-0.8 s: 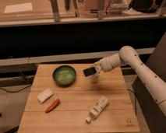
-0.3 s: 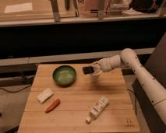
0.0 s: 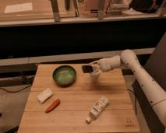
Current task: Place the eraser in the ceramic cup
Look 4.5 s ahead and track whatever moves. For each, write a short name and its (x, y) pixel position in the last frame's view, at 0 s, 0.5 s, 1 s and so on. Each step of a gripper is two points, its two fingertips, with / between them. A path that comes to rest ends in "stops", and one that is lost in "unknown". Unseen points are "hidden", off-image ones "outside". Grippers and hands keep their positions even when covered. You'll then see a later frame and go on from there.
black eraser: (88, 69) (89, 68) (92, 68) (93, 68) (93, 66) (94, 66) (95, 66) (95, 66) (94, 66) (92, 67)
robot's right gripper: (91, 70)/(91, 68) (93, 69)/(93, 67) (95, 69)/(95, 68) (96, 69)/(96, 68) (96, 68)/(96, 67) (96, 68)/(97, 67) (97, 69)/(97, 68) (96, 70)/(98, 64) (95, 75)/(99, 60) (95, 76)/(99, 60)

